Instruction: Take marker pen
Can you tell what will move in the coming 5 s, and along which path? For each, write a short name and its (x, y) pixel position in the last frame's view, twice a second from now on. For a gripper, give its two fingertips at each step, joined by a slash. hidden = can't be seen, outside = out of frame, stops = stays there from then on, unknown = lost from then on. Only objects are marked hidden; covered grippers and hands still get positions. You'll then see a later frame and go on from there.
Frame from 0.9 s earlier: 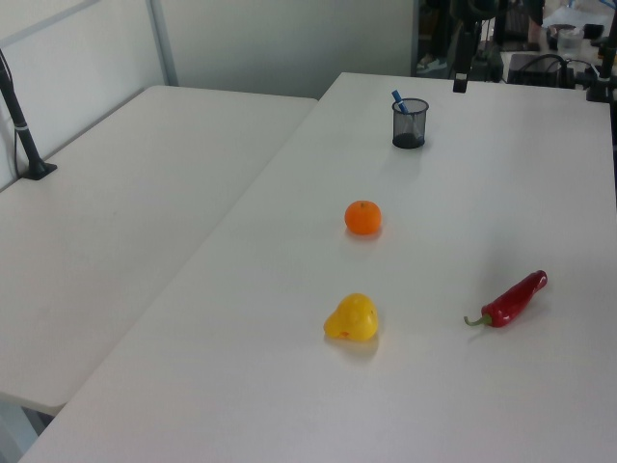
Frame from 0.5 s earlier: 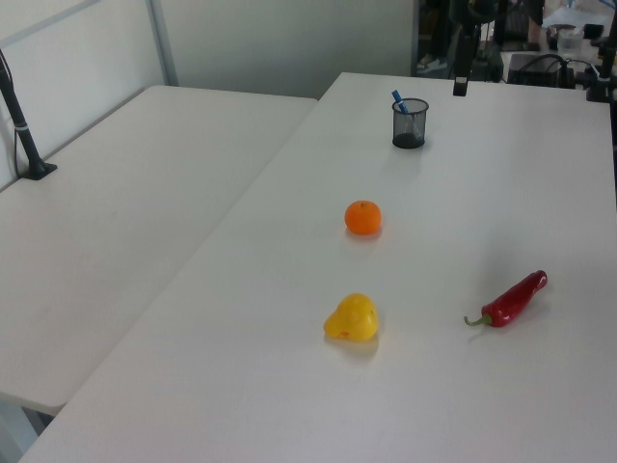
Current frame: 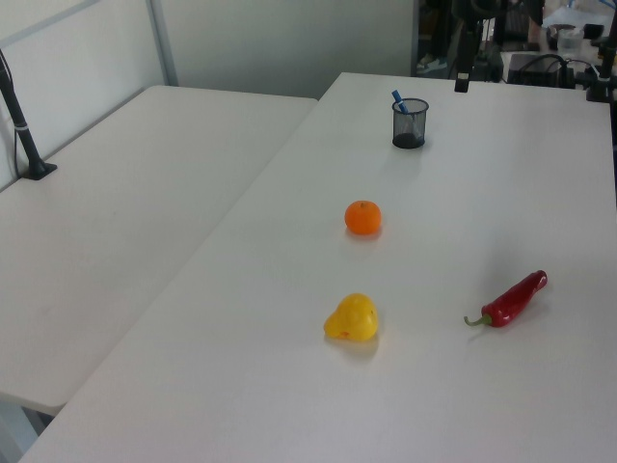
blue and white marker pen: (406, 115) (406, 115) (406, 115) (406, 115) (406, 115) (406, 115) (406, 115) (406, 115) (407, 114) (409, 91) (413, 58)
black robot gripper: (461, 92)/(465, 88) (444, 79)/(455, 80) (406, 71)/(425, 71) (385, 77)/(408, 74) (384, 82)/(405, 77) (386, 91)/(406, 86) (388, 100)/(406, 94) (392, 99)/(400, 94) (392, 97)/(399, 94) (393, 71)/(400, 68) (399, 35)/(406, 32)

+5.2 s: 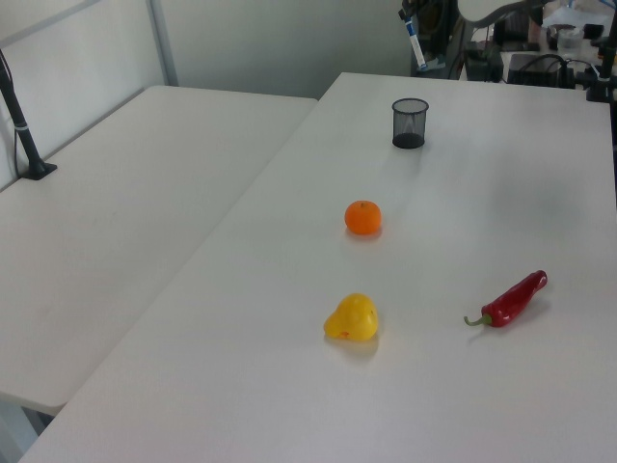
blue and white marker pen: (415, 42) (415, 44) (437, 91) (450, 150) (443, 209) (435, 240) (434, 260) (433, 264) (434, 261) (433, 264) (431, 269)
black robot gripper: (402, 18)/(409, 15) (398, 21)/(405, 17) (411, 74)/(418, 70) (416, 140)/(421, 135) (407, 201)/(412, 196) (401, 232)/(405, 227) (402, 247)/(408, 238) (397, 241)/(409, 226) (405, 195)/(420, 180) (430, 119)/(449, 109) (464, 52)/(487, 50)

